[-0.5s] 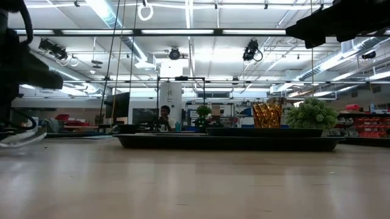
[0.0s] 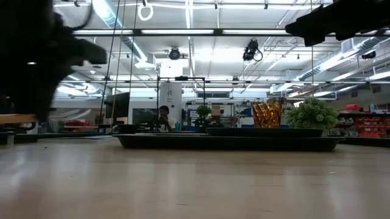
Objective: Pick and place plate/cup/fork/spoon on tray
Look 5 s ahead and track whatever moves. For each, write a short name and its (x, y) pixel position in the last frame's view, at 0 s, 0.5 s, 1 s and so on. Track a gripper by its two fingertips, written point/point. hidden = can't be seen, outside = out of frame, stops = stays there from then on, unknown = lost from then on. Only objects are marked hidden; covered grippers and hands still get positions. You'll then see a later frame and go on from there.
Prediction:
clear plastic utensil: (65, 117) (99, 122) (132, 128) (160, 132) hidden hidden hidden hidden hidden hidden hidden
robot's left gripper: (28, 121)/(36, 121) (124, 120)/(129, 119) (158, 124)/(162, 122) (155, 137)/(160, 135) (157, 131)/(166, 128) (209, 96)/(210, 96) (219, 71)/(221, 71) (205, 43)/(204, 37) (160, 26)/(155, 17) (119, 17)/(109, 7) (99, 21)/(88, 10)
robot's right gripper: (296, 25)/(286, 31) (296, 25)/(286, 31) (295, 22)/(286, 29) (295, 23)/(286, 30) (296, 20)/(286, 27) (294, 7)/(286, 15) (296, 4)/(291, 14) (300, 4)/(294, 16) (299, 33)/(297, 44) stops

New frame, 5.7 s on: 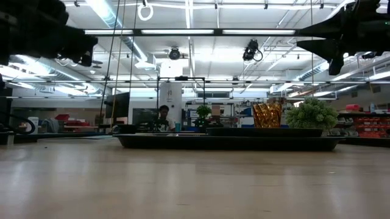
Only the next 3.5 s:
robot's left gripper: (98, 39)/(86, 32) (89, 57)/(77, 51) stops

